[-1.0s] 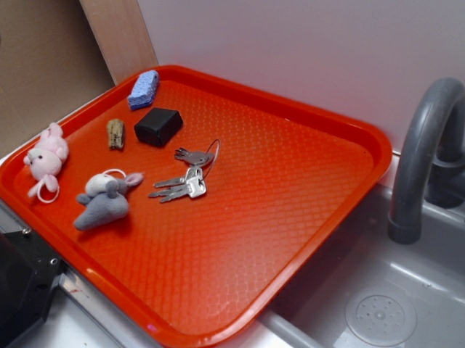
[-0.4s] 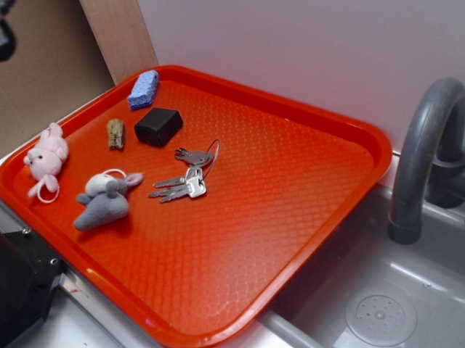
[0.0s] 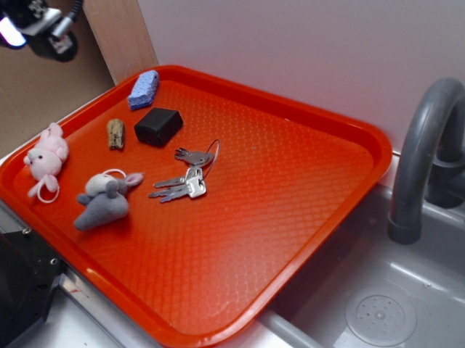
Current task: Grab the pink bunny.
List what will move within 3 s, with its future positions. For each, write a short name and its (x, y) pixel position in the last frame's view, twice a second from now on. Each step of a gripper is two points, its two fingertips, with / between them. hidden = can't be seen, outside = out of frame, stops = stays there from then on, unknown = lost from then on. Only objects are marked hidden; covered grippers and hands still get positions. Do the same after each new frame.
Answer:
pink plush bunny: (47, 158) (47, 158) (47, 158) (46, 155) (45, 158) (84, 110) (126, 48)
black robot gripper: (15, 43)/(59, 55) (15, 80)/(62, 92) (16, 117)/(65, 129) (24, 146)/(71, 157) (33, 156)/(62, 164) (81, 109)/(108, 122) (127, 48)/(155, 63)

